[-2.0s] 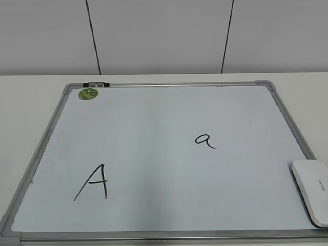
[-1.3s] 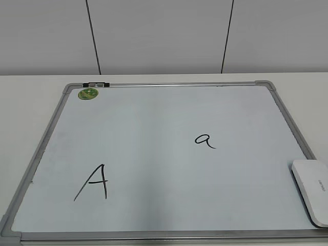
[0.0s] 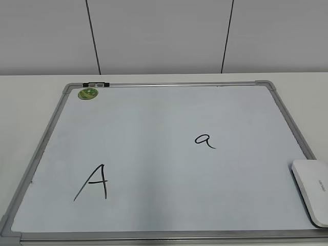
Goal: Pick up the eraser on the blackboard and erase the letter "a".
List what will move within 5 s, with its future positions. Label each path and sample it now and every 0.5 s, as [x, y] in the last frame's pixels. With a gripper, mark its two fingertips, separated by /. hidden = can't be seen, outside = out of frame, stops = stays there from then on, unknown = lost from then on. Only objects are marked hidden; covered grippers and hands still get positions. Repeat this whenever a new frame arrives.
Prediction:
robot's left gripper: outside outside outside outside/[27, 134] [15, 139]/[38, 132] [24, 136]/[39, 131] [31, 139]/[42, 135] [34, 142]/[42, 139] [38, 142]/[46, 139] [38, 143]/[47, 140] [42, 143]/[44, 143]

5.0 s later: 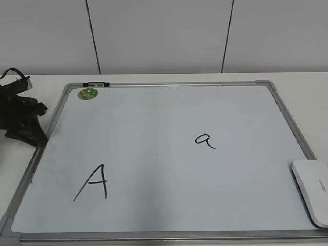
white whiteboard eraser: [317, 192] [317, 192] [317, 192] [317, 192] [317, 192] [317, 192] [317, 192] [317, 192] [318, 192] [317, 176] [300, 147]
robot's right gripper: outside outside outside outside [315, 189]/outside [307, 196]/outside [303, 188]/outside [301, 197]/outside [303, 193]/outside [307, 183]/outside [288, 126]/[316, 125]

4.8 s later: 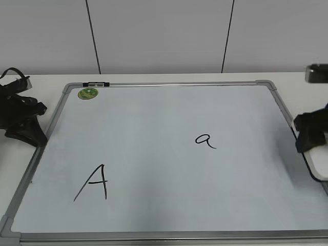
white whiteboard eraser: [315, 150] [279, 143] [243, 137] [225, 138] [194, 147] [199, 143] [223, 135] [257, 129] [291, 122] [291, 127] [288, 130]
robot's right gripper: [302, 149]/outside [249, 120]/[273, 116] [223, 136]/[243, 130] [216, 140]/[236, 133] [169, 156]/[188, 144] [175, 151]/[194, 140] [210, 137]/[229, 130] [244, 114]/[266, 109] [283, 123]/[308, 121] [277, 126]/[301, 126] [274, 132]/[298, 131]

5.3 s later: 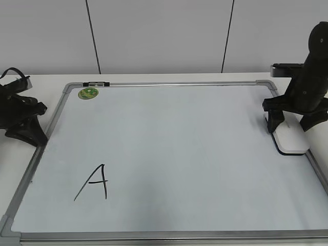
robot's left gripper: [41, 144]/[43, 143] [37, 141]/[45, 139] [24, 106]/[43, 101] [14, 54]/[36, 51] outside/[5, 41] outside outside outside outside outside outside
robot's right gripper: [273, 130]/[300, 129] [278, 106]/[306, 105] [286, 79]/[314, 79] outside outside outside outside outside stops

